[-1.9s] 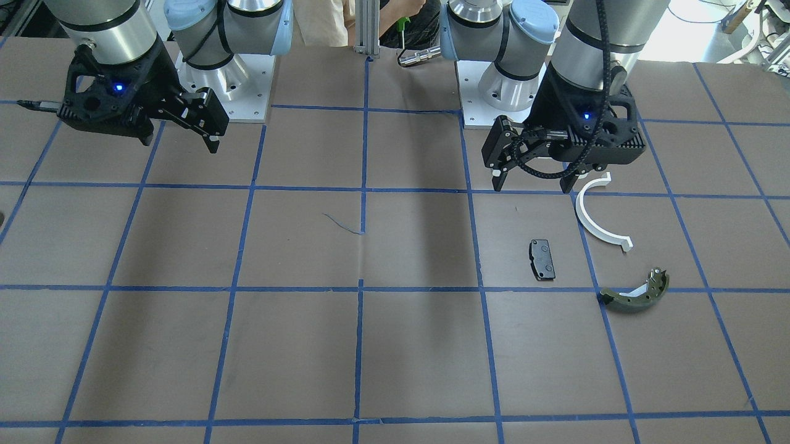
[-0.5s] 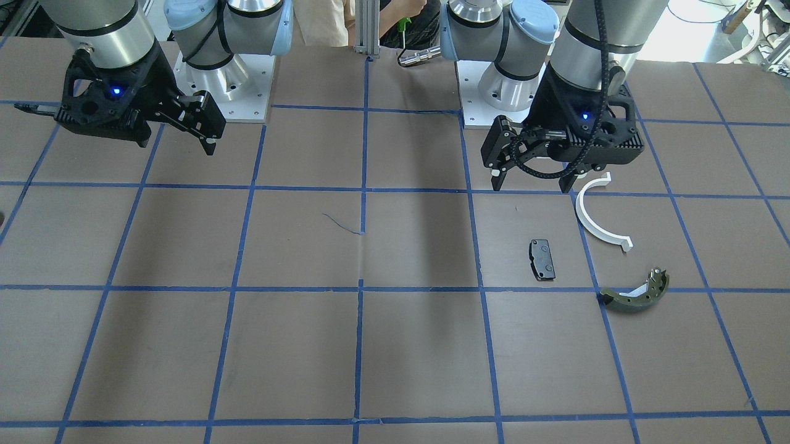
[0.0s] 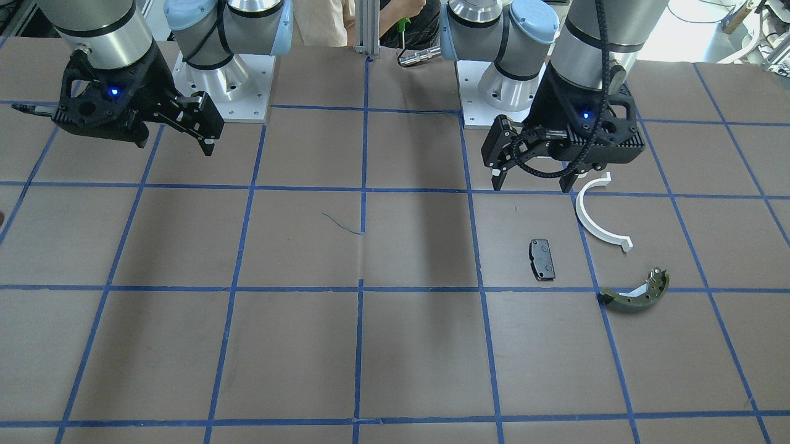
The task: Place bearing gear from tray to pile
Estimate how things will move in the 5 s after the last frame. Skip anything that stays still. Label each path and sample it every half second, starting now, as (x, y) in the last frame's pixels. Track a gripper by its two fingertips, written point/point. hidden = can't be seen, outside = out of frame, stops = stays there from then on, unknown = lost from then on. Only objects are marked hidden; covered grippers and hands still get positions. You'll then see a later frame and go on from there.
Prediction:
robot's right gripper: (210, 152)/(149, 144) (187, 156)/(124, 152) (80, 162)/(13, 167) outside outside outside outside outside outside outside outside

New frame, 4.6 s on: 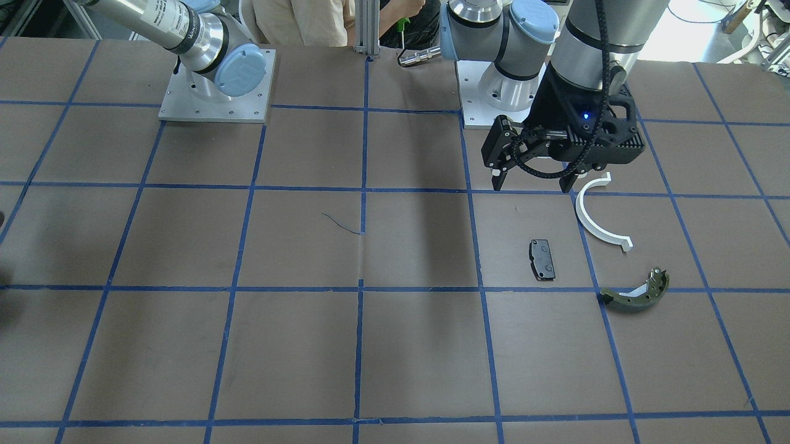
robot's left gripper: (559, 189)/(498, 188) (560, 189)/(498, 188) (560, 189)/(498, 188) (560, 189)/(498, 188) (560, 189)/(498, 187) (560, 189)/(498, 187) (560, 189)/(498, 187) (556, 177)/(496, 176) (556, 174)/(496, 172) (553, 177)/(494, 176) (524, 223)/(471, 226)
robot's right gripper: outside outside outside outside (37, 280)/(22, 282) (207, 283)/(193, 285) (328, 266)/(316, 268) (385, 265)/(373, 267) (401, 254)/(389, 256) (391, 261)/(349, 267) (258, 264)/(205, 271)

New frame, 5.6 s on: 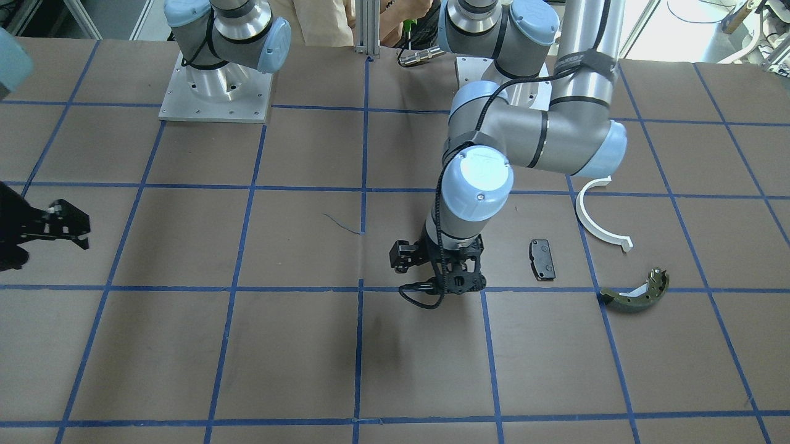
robot's left gripper: (453, 263)/(407, 268) (420, 273)/(378, 274) (422, 275)/(380, 274) (417, 275)/(391, 274) (410, 275)/(398, 275) (434, 284)/(421, 283) (526, 278)/(513, 277) (574, 272)/(562, 271) (584, 271)/(572, 270) (576, 272)/(565, 270) (584, 273)/(561, 270)
robot's right gripper: (88, 245)/(27, 263) outside outside outside outside outside outside outside outside outside (75, 281)/(66, 285)

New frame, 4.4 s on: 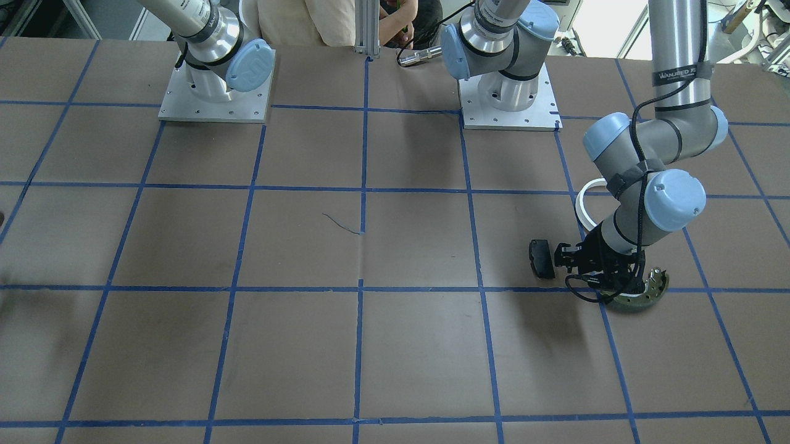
robot's left gripper: (577, 271)/(566, 270) (578, 272)/(564, 271) (602, 275)/(561, 270) (592, 256)/(543, 254) (540, 206)/(480, 207) (534, 184)/(472, 182) (538, 151)/(477, 149) (549, 161)/(488, 159) (550, 168)/(489, 166) (532, 202)/(477, 201) (487, 259)/(441, 261)
robot's right gripper: outside (45, 278)/(36, 281) (161, 285)/(152, 288) (272, 275)/(263, 276) (353, 273)/(345, 273) (380, 272)/(372, 271) (397, 264)/(384, 263) (401, 268)/(359, 265) (316, 267)/(268, 266) (229, 204)/(174, 203) (214, 180)/(156, 177)

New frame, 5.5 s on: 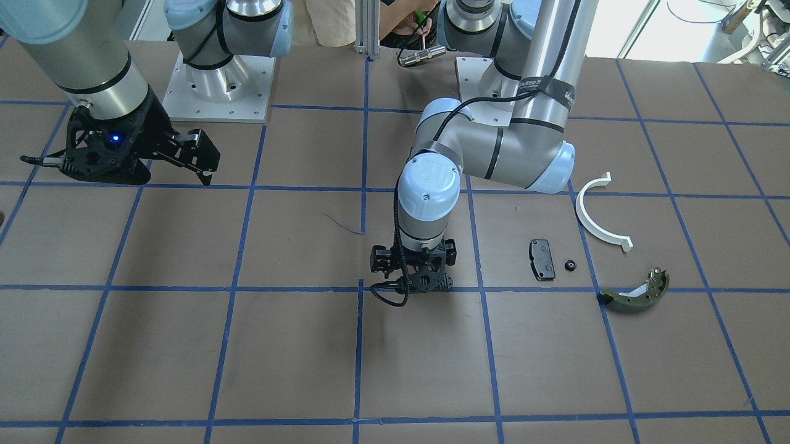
robot's left gripper: (433, 270)/(389, 274) (419, 266)/(377, 267) (417, 265)/(376, 266) (408, 265)/(378, 266) (399, 270)/(388, 270) (456, 268)/(445, 268) (543, 250)/(532, 249) (579, 250)/(568, 248) (572, 250)/(562, 248) (574, 252)/(559, 249) (598, 245)/(554, 234)
robot's right gripper: (208, 181)/(150, 177) (207, 179)/(148, 174) (218, 175)/(160, 171) (225, 175)/(167, 172) (219, 177)/(160, 173) stops

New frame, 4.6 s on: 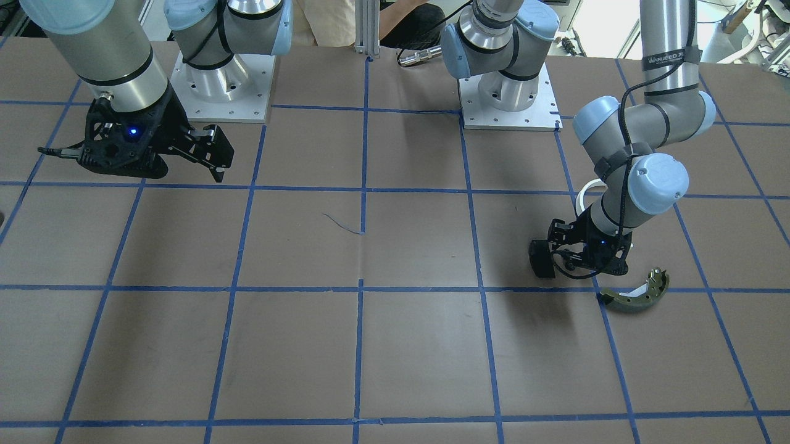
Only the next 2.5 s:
robot's left gripper: (580, 253)/(555, 247) (596, 238)/(549, 227) (563, 191)/(502, 188) (567, 163)/(504, 163) (565, 170)/(503, 170) (566, 176)/(504, 177)

